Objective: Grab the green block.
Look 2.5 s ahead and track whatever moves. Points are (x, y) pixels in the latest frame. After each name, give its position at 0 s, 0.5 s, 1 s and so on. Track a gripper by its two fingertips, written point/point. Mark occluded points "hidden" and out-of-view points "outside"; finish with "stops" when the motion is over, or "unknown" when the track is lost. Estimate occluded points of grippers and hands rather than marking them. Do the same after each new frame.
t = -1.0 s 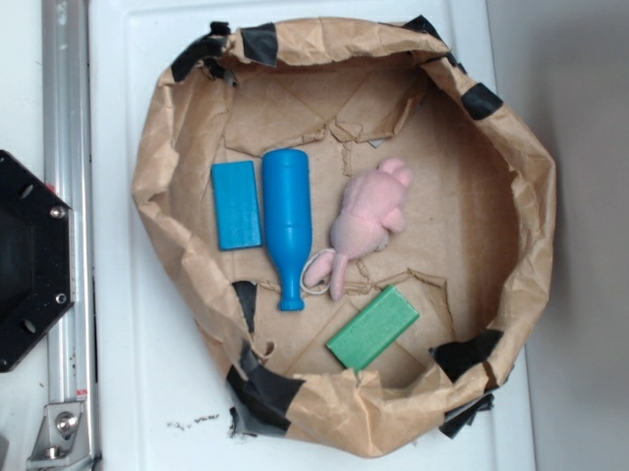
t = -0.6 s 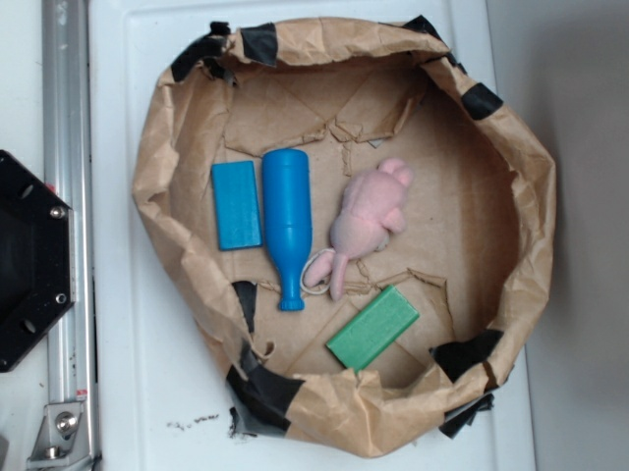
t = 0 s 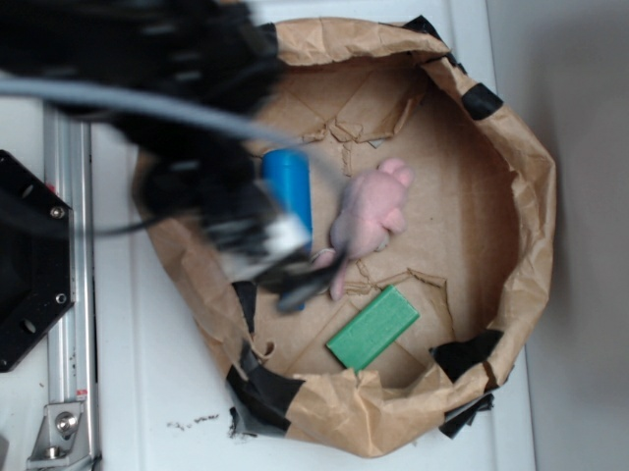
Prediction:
green block: (372, 328) (372, 328) (372, 328) (367, 327) (353, 320) (343, 320)
black robot gripper: (254, 275)/(220, 184) (322, 315)/(277, 221) (390, 356)/(334, 258) (383, 358)/(342, 255) (362, 350)/(339, 265) (352, 354)/(332, 278)

